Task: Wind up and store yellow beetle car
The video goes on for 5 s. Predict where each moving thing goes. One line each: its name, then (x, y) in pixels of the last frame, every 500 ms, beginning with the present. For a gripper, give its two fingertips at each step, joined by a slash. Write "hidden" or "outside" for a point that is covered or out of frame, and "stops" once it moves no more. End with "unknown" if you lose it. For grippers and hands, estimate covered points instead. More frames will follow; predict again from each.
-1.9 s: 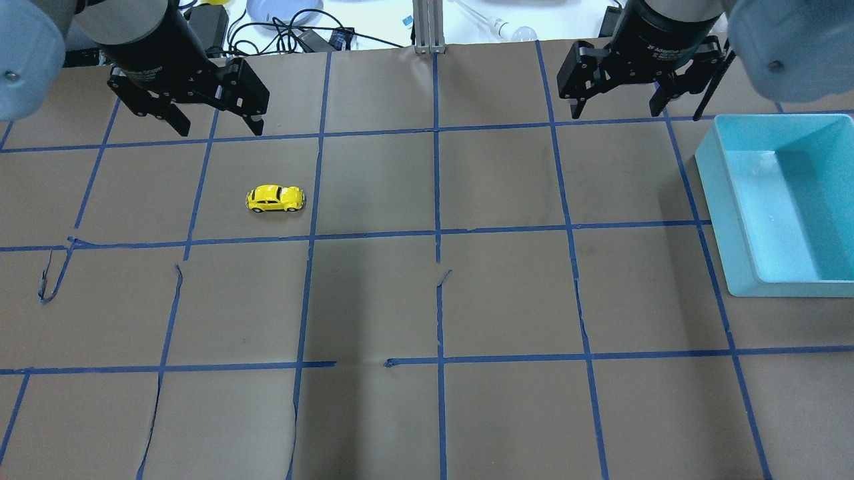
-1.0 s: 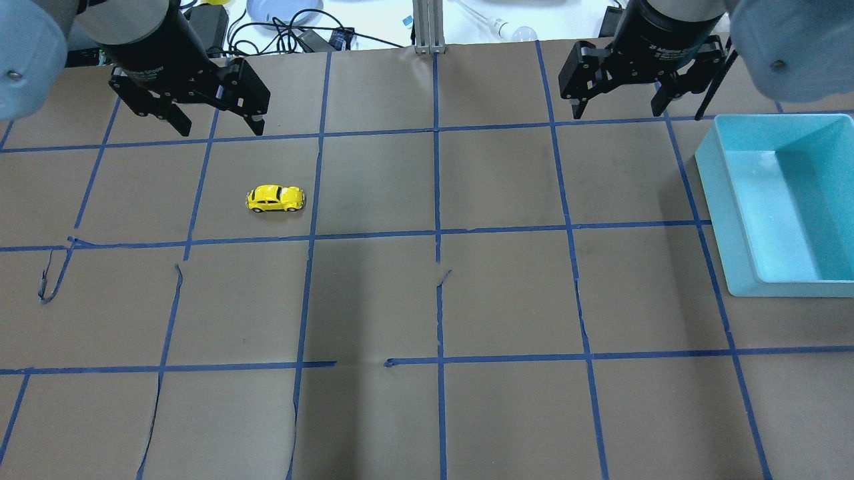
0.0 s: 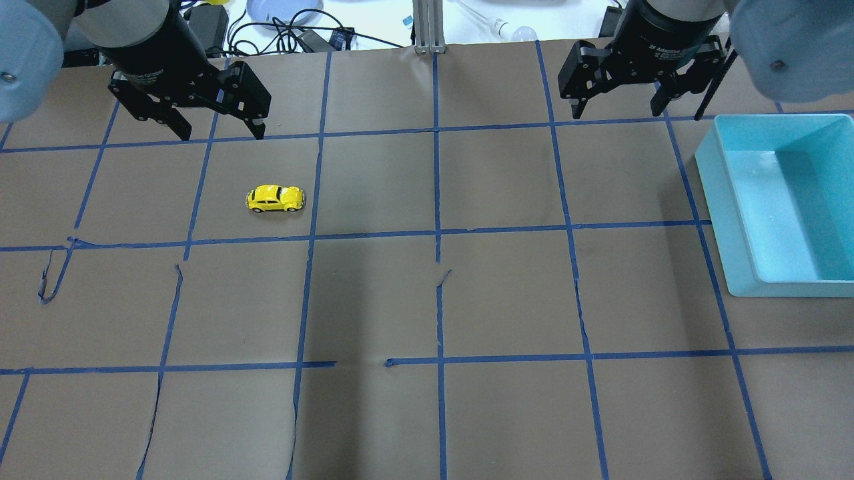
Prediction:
robot's left gripper: (191, 136)/(259, 133) (193, 139)/(260, 135) (194, 139)/(261, 136) (207, 144)/(265, 148) (228, 159)/(270, 178) (241, 160)/(265, 188) (259, 169)/(270, 200) (266, 170)/(269, 202) (268, 173)/(265, 206) (265, 180)/(262, 210) (274, 184)/(271, 213)

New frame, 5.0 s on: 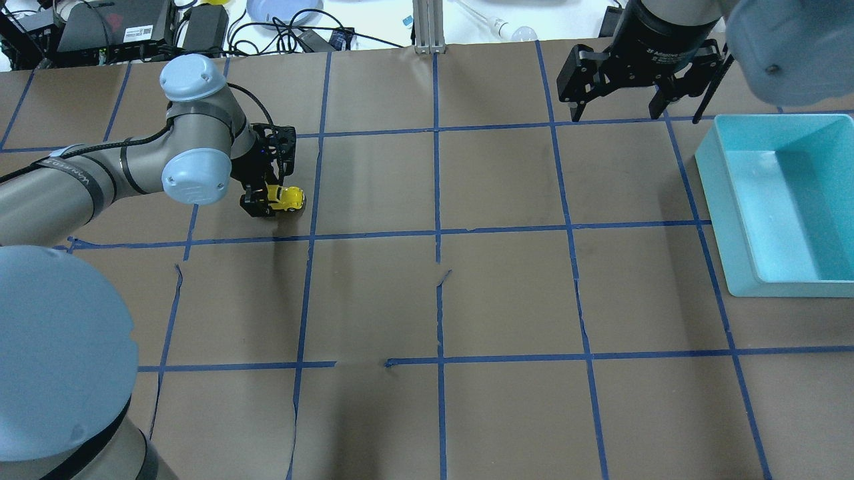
yellow toy beetle car: (275, 199) (274, 201) (266, 203) (248, 205) (226, 208) (227, 208) (232, 208) (289, 207) (451, 203) (613, 199) (654, 198)
robot's left gripper: (274, 184)/(271, 213) (274, 191)/(272, 210) (269, 194)/(267, 212) (249, 197)/(246, 214) (228, 199)/(224, 216) (216, 200)/(211, 218) (214, 195)/(208, 220) (214, 189)/(207, 219) (220, 178)/(215, 207) (238, 163)/(239, 191) (277, 132)/(296, 157)

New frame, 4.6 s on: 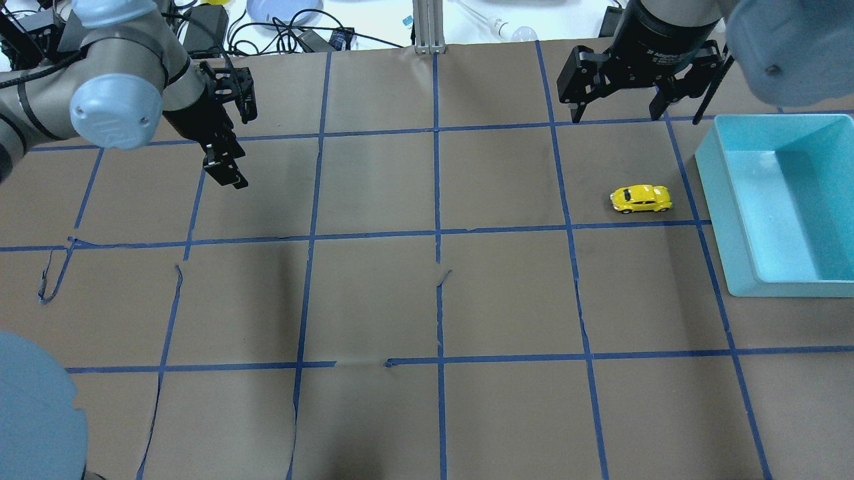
yellow toy beetle car: (640, 199) (657, 198) (673, 197) (673, 197) (673, 197) (673, 197) (673, 197) (673, 197) (673, 197) (680, 182) (690, 158)
robot's left gripper: (241, 158)/(244, 186) (280, 131)/(302, 154) (264, 129)/(310, 139) (219, 134)/(285, 132) (205, 148)/(274, 144) (199, 143)/(268, 139) stops
robot's right gripper: (577, 116)/(649, 114) (578, 113)/(649, 111) (581, 134)/(641, 119) (596, 150)/(649, 131) (595, 170)/(631, 141) (636, 196)/(660, 161) (675, 206)/(676, 166) (676, 208)/(669, 168) (674, 211)/(667, 175) (668, 200)/(664, 181) (663, 172)/(658, 150)

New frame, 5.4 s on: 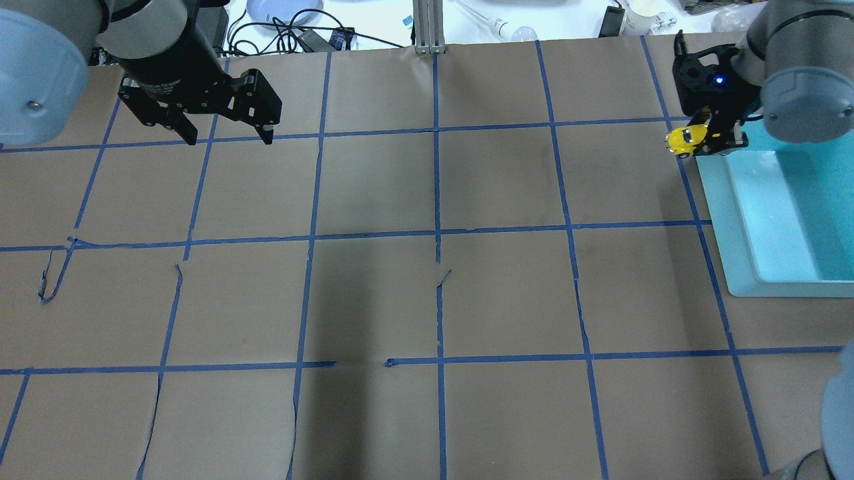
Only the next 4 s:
yellow toy beetle car: (699, 139) (780, 160) (785, 207) (777, 212) stops
robot's right gripper: (720, 149)/(714, 127) (795, 185)/(785, 163) (791, 219)/(781, 199) (807, 207)/(792, 163) (795, 157)/(794, 110) (729, 135)/(747, 90) (594, 141)/(645, 113) (551, 142)/(615, 130) (566, 126)/(633, 116)

